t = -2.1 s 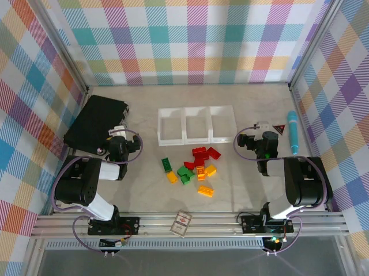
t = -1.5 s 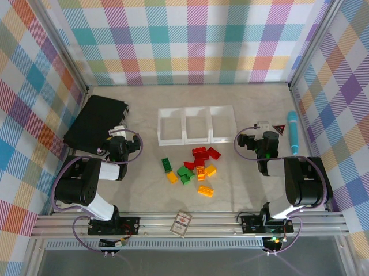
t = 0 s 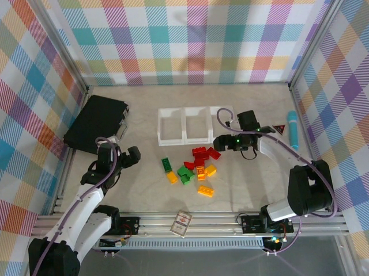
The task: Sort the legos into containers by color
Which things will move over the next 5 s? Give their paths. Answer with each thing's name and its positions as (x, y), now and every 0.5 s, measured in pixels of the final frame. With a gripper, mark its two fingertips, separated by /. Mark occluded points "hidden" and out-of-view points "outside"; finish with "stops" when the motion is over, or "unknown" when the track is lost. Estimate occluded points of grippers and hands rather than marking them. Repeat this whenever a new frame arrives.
red lego brick: (214, 153) hidden hidden (214, 153) (215, 154) (215, 154) hidden hidden (221, 120) (219, 124) hidden
robot's left gripper: (115, 158)/(134, 151) (116, 160)/(135, 152) (120, 161)/(137, 151) (119, 161)/(136, 152) (119, 164)/(136, 156) (119, 165)/(136, 156) (119, 166)/(136, 156) (120, 168)/(136, 158) stops
robot's right gripper: (216, 147)/(230, 146) (213, 157)/(226, 151) (210, 157)/(222, 150) (211, 158)/(221, 151) (209, 158)/(219, 151) (214, 158)/(219, 155) (215, 134)/(221, 131) (220, 120)/(225, 118) (218, 121)/(223, 120) (217, 122)/(225, 120) (217, 120)/(227, 119)

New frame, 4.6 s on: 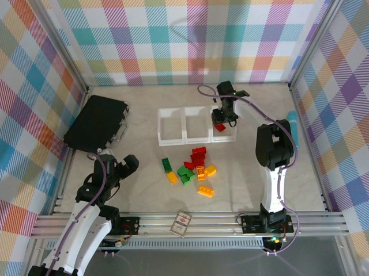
rounded yellow lego brick: (201, 173) (201, 173) (201, 173) (201, 173) (201, 173) (201, 173) (202, 173) (201, 168) (198, 142) (197, 123) (196, 125)
robot's left gripper: (117, 171)/(133, 160) (120, 170)/(136, 159) (124, 168)/(141, 159) stops
robot's right gripper: (216, 122)/(225, 120) (218, 123)/(228, 122) (207, 151)/(216, 151) (199, 169)/(210, 167) (194, 172)/(206, 169) (194, 172)/(204, 169) (197, 171)/(203, 169) (198, 169)/(204, 167) (195, 135)/(201, 134) (193, 119)/(198, 118) (191, 123)/(197, 122)

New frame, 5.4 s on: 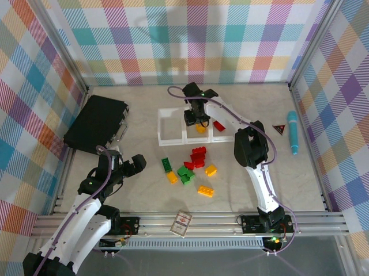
small yellow lego brick: (210, 170) (210, 170) (210, 170) (210, 170) (210, 170) (211, 170) (212, 169) hidden (197, 122) (194, 128) (194, 133)
robot's left gripper: (125, 167)/(142, 160) (126, 166)/(143, 159) (126, 166)/(143, 159) (127, 167)/(143, 159) (128, 167)/(144, 160) (131, 168)/(146, 160) (132, 165)/(148, 158) (134, 164)/(149, 158) (134, 163)/(149, 158) (133, 164)/(148, 159) (136, 172)/(152, 164)
robot's right gripper: (190, 123)/(198, 121) (199, 113)/(209, 111) (215, 151)/(227, 149) (206, 172)/(218, 167) (207, 172)/(219, 166) (207, 171)/(216, 166) (206, 165)/(213, 161) (194, 123)/(202, 120) (193, 122)/(199, 120) (190, 124)/(199, 120) (195, 118)/(205, 115)

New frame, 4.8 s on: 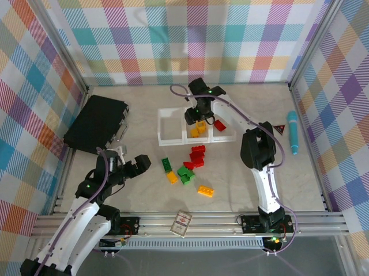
dark green lego brick: (167, 164) (167, 164) (167, 164) (169, 161) (170, 158) (170, 146) (169, 130) stops
robot's left gripper: (133, 167)/(149, 160) (143, 171)/(161, 166) (154, 164)/(170, 161) (159, 163)/(172, 161) (165, 162)/(168, 162) (175, 124)/(180, 125) (166, 122)/(171, 122) (166, 122)/(178, 122) (146, 122)/(164, 121) (125, 162)/(144, 156) (123, 169)/(142, 162)
robot's right gripper: (190, 121)/(200, 117) (202, 134)/(212, 131) (212, 152)/(222, 150) (214, 157)/(224, 155) (214, 158)/(224, 156) (215, 153)/(225, 151) (219, 156)/(230, 154) (220, 155)/(232, 154) (215, 162)/(227, 161) (201, 177)/(213, 174) (201, 194)/(212, 183)

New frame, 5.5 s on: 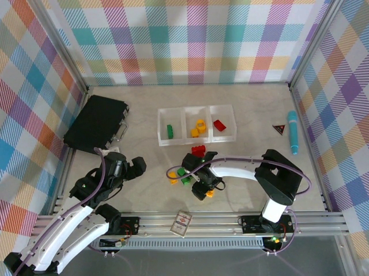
long yellow lego brick: (206, 191) (208, 177) (211, 164) (204, 134) (197, 119) (192, 125) stops
robot's left gripper: (122, 169)/(141, 162) (122, 169)/(141, 162) (122, 169)/(140, 162) (124, 168)/(143, 161) (125, 169)/(144, 162) (129, 173)/(147, 166) (142, 180)/(160, 174) (155, 178)/(173, 173) (163, 177)/(179, 173) (164, 177)/(177, 174) (165, 177)/(176, 175)
robot's right gripper: (202, 195)/(212, 184) (203, 192)/(210, 186) (208, 178)/(214, 175) (198, 119)/(203, 118) (189, 116)/(194, 116) (187, 118)/(198, 116) (197, 123)/(210, 121) (213, 155)/(226, 154) (216, 164)/(229, 163) stops

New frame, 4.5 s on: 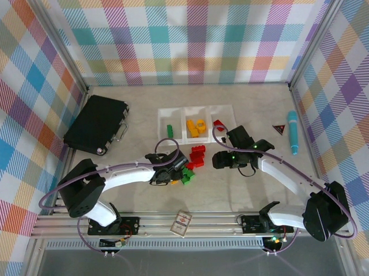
small yellow lego brick: (174, 178) hidden hidden hidden hidden hidden (201, 124) stops
robot's left gripper: (164, 177)/(177, 174) (165, 177)/(176, 175) (168, 177)/(174, 176) (185, 138)/(191, 137) (193, 118)/(199, 118) (193, 117)/(206, 118) (178, 101)/(199, 104) (136, 147)/(157, 146) (128, 155)/(149, 152) stops
robot's right gripper: (216, 163)/(229, 162) (216, 165)/(230, 163) (217, 164)/(230, 163) (221, 159)/(233, 158) (223, 166)/(235, 165) (223, 166)/(236, 165) (219, 169)/(232, 169) (205, 160)/(220, 161) (198, 162)/(210, 160) (195, 165)/(208, 162) (197, 163)/(207, 161)

